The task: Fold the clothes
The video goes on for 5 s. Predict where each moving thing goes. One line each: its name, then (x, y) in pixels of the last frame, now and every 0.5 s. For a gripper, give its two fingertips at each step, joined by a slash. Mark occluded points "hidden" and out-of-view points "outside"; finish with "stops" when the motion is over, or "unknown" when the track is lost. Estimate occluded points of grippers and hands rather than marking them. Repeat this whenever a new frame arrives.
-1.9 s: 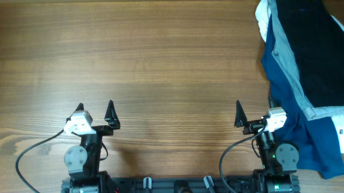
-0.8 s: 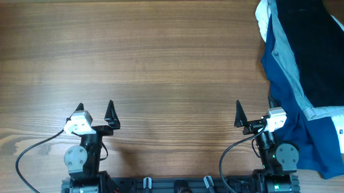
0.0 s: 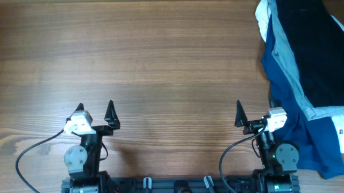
robot's left gripper: (83, 103)/(110, 101) (84, 96)/(113, 98) (74, 80)/(109, 86) (83, 61)/(111, 60) (94, 65)/(118, 61) (98, 65)/(122, 62) (100, 68)/(123, 64) (100, 68)/(123, 65) (100, 72)/(123, 67) (100, 70)/(123, 66) (100, 68)/(123, 65)
robot's right gripper: (239, 101)/(268, 96) (246, 96)/(279, 91) (263, 77)/(304, 72) (244, 34)/(277, 27) (240, 29)/(267, 25) (287, 35)/(311, 40) (288, 40)/(303, 42) (284, 40)/(304, 42) (285, 43)/(301, 45) (291, 41)/(304, 43) (297, 41)/(297, 41)

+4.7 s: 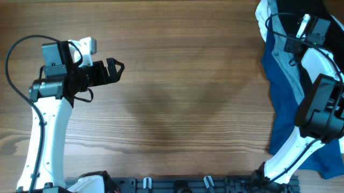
black shorts: (318, 53) (318, 53) (318, 53) (318, 53) (314, 49) (310, 46) (272, 59) (225, 77) (198, 86) (200, 84) (194, 81)
robot's left gripper: (100, 70)/(123, 66) (99, 66)/(122, 62) (93, 62)/(116, 57) (94, 65)/(116, 59) (93, 65)/(116, 59) (81, 64)/(105, 56) (68, 57)/(92, 47) (41, 69)/(64, 54) (96, 67)/(119, 60) (107, 73)/(129, 69) (120, 60)/(120, 60)
robot's right gripper: (296, 42)/(299, 42) (296, 24)/(297, 24) (258, 18)/(277, 19) (279, 39)/(303, 48) (296, 44)/(304, 47) (303, 38)/(304, 38) (204, 34)/(204, 34) (127, 91)/(141, 81) (206, 42)/(230, 43) (216, 47)/(241, 47) (216, 47)/(241, 48)

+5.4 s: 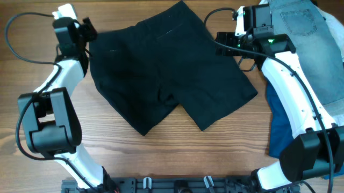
black shorts: (168, 69) (168, 69) (168, 69) (168, 69) (165, 77) (165, 77) (164, 78) (178, 72) (185, 73) stops
robot's left gripper: (74, 24)/(90, 18) (106, 76)/(130, 67) (124, 129)/(148, 118) (134, 126)/(145, 121) (119, 136)/(119, 136) (103, 109)/(123, 93) (74, 83)/(94, 65) (86, 76)/(106, 63) (94, 45)/(114, 36) (104, 47)/(123, 46) (117, 52)/(117, 52)
robot's right gripper: (216, 43)/(241, 43) (213, 41)/(239, 41) (213, 43)/(239, 44) (213, 46)/(239, 46) (213, 46)/(239, 46) (190, 56)/(213, 53) (165, 90)/(186, 80) (191, 65)/(213, 59) (197, 42)/(222, 34) (203, 39)/(230, 32) (203, 38)/(230, 33)

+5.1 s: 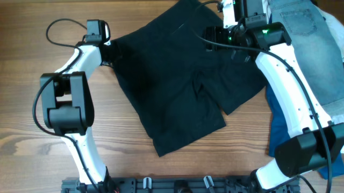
black shorts: (187, 73) (151, 91) (145, 92) (145, 92) (159, 81) (170, 76) stops
robot's left gripper: (115, 55)/(115, 55) (72, 114)/(76, 111) (69, 95)/(89, 82) (50, 61)/(74, 45) (64, 46)/(90, 33) (72, 48)/(97, 37) (63, 86)/(90, 69) (82, 124)/(93, 104) (103, 128)/(106, 112) (106, 117)/(106, 117) (106, 117)/(106, 117)
robot's right gripper: (203, 38)/(230, 33) (199, 50)/(224, 51) (179, 81)/(203, 79) (180, 94)/(203, 94) (201, 57)/(222, 61) (211, 47)/(233, 51) (215, 63)/(242, 67) (207, 108)/(234, 117) (205, 121)/(230, 134) (206, 128)/(230, 140) (208, 152)/(223, 159)

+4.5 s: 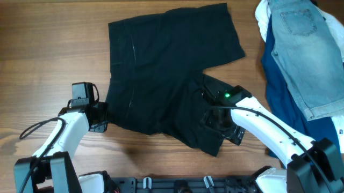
robot's left gripper: (106, 117)/(106, 117) (106, 117)/(106, 117) (106, 117)/(106, 117) (104, 115)/(104, 115) (104, 112)/(104, 112) (106, 115)/(106, 115) (107, 111)/(107, 111) (106, 108)/(106, 107) (100, 98)/(101, 98) (102, 100)/(102, 99) (103, 100)/(103, 99)
robot's right gripper: (205, 129)/(230, 140) (208, 152)/(223, 159) (212, 153)/(213, 153) (242, 113)/(242, 113) (269, 95)/(269, 95) (232, 110)/(247, 117) (219, 120)/(231, 122) (221, 128)/(221, 128) (269, 99)/(269, 99) (228, 109)/(250, 119) (218, 113)/(233, 118)

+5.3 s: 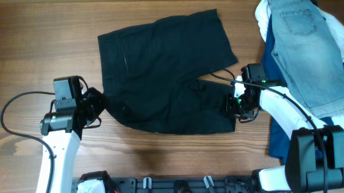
black shorts: (167, 75) (167, 76) (164, 74) (163, 76) (162, 77) (166, 76) (170, 75) (174, 73) (169, 66) (166, 64) (166, 64)
robot's left gripper: (103, 100)/(103, 99) (103, 99)/(103, 98) (94, 82)/(94, 82) (102, 87)/(102, 87) (102, 87)/(102, 87) (97, 88)/(97, 88) (95, 106)/(95, 106) (94, 68)/(94, 68) (92, 56)/(92, 56) (84, 60)/(103, 45) (86, 81)/(107, 70)
robot's right gripper: (220, 112)/(228, 114) (222, 116)/(222, 116) (230, 98)/(239, 99) (201, 118)/(222, 122) (204, 127)/(204, 127) (241, 89)/(241, 89) (250, 80)/(250, 80) (230, 41)/(230, 41) (219, 35)/(219, 35) (208, 38)/(229, 39) (204, 56)/(225, 54)

